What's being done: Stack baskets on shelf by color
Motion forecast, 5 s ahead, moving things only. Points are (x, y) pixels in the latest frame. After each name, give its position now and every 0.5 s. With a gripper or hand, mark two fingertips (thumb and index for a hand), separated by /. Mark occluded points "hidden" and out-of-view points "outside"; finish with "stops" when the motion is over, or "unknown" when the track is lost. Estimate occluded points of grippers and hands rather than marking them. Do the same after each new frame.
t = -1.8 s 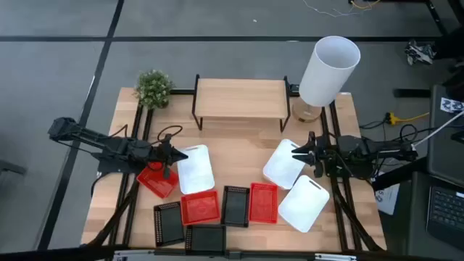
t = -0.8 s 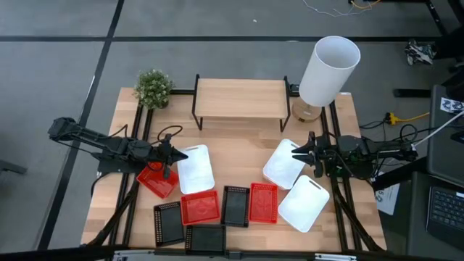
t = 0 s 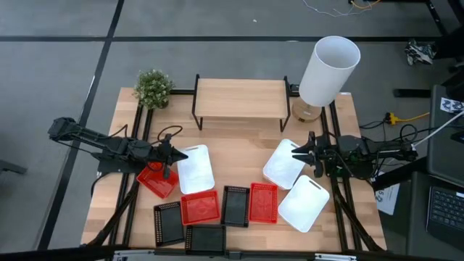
white plastic basket: (286, 165) (286, 165) (286, 165) (286, 165) (286, 165) (286, 165) (286, 165) (286, 165) (285, 165) (279, 159) (276, 153)
robot's left gripper: (188, 158)/(188, 158) (190, 155)/(190, 155) (190, 150)/(190, 150) stops
robot's right gripper: (292, 156)/(292, 152) (293, 151)/(292, 149) (293, 146)/(293, 143) (322, 138)/(319, 132) (307, 118)/(309, 114) (294, 143)/(298, 140) (289, 140)/(292, 137) (292, 146)/(294, 142) (289, 145)/(289, 145) (283, 136)/(283, 136) (278, 128)/(278, 128)

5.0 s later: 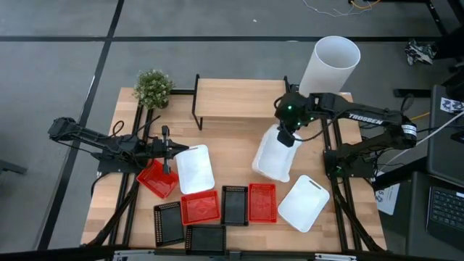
white plastic basket: (276, 153) (267, 107) (264, 90) (267, 90) stops
human hand: outside outside (302, 249)/(305, 239) (303, 245)/(308, 234) (303, 242)/(309, 230) outside outside outside outside outside outside
robot's right gripper: (278, 128)/(278, 128) (270, 81)/(270, 81) (265, 68)/(265, 68) (267, 66)/(267, 66) (267, 65)/(268, 59) (256, 105)/(257, 100) (258, 110)/(258, 105) (269, 111)/(269, 107) stops

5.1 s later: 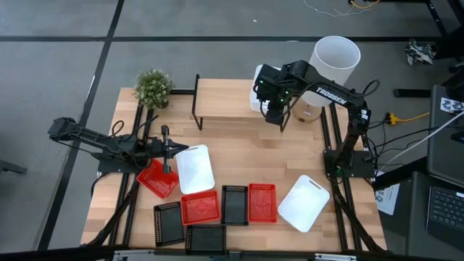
robot's right gripper: (271, 110)/(272, 107) (271, 112)/(272, 108) (271, 111)/(272, 107) (277, 112)/(278, 108) (279, 109)/(279, 105) (280, 109)/(281, 105) (288, 145)/(290, 142) (285, 211)/(287, 208) (285, 226)/(287, 222) (283, 226)/(285, 223) (287, 213)/(290, 210)

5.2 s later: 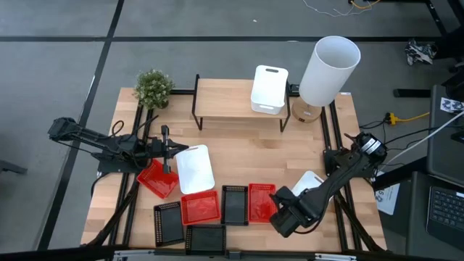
white plastic basket: (307, 198) (313, 198) (304, 180) (279, 102) (282, 60) (274, 70) (275, 74) (278, 74) (280, 74) (281, 75) (277, 78)
robot's right gripper: (286, 212)/(289, 210) (287, 205)/(287, 204) (279, 183)/(279, 183) (257, 125)/(257, 125) (264, 87)/(264, 87) (263, 93)/(263, 93) (268, 101)/(268, 101) (269, 103)/(269, 103) (269, 99)/(269, 99) (271, 100)/(271, 100) (269, 103)/(269, 103)

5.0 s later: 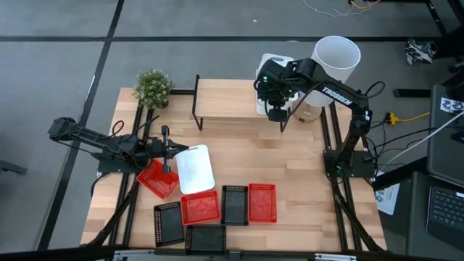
white plastic basket: (277, 78) (278, 78) (276, 86) stops
robot's left gripper: (189, 148)/(189, 148) (189, 148)/(189, 148) (189, 148)/(189, 148) (189, 148)/(189, 148) (189, 148)/(189, 148) (187, 154)/(187, 154) (191, 163)/(191, 163) (182, 148)/(183, 152) (185, 180)/(184, 183) (188, 188)/(188, 192) (188, 191)/(188, 195)
robot's right gripper: (269, 103)/(269, 103) (269, 102)/(269, 102) (270, 107)/(270, 107) (270, 106)/(270, 104) (265, 105)/(266, 99) (263, 146)/(264, 141) (271, 164)/(271, 158) stops

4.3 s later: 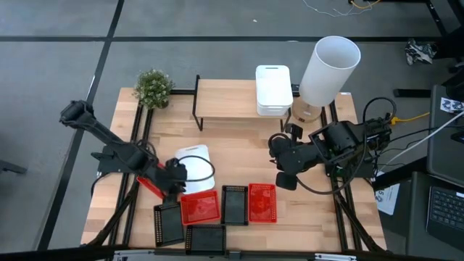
white plastic basket: (195, 170) (195, 171) (194, 172) (197, 171) (212, 165) (234, 102) (255, 76) (248, 65) (264, 68) (270, 71) (271, 74)
robot's left gripper: (187, 187)/(187, 191) (189, 190)/(189, 194) (191, 193)/(190, 197) (191, 194)/(191, 197) (203, 188)/(203, 188) (225, 127)/(225, 127) (249, 95)/(249, 95) (234, 94)/(234, 94) (258, 92)/(258, 92) (262, 94)/(262, 94) (263, 96)/(263, 96)
robot's right gripper: (271, 162)/(272, 155) (271, 163)/(272, 156) (271, 163)/(272, 157) (271, 163)/(272, 157) (271, 163)/(272, 156) (271, 163)/(272, 156) (271, 165)/(273, 158) (271, 163)/(273, 156) (270, 145)/(274, 138) (276, 134)/(281, 127) (275, 135)/(280, 129)

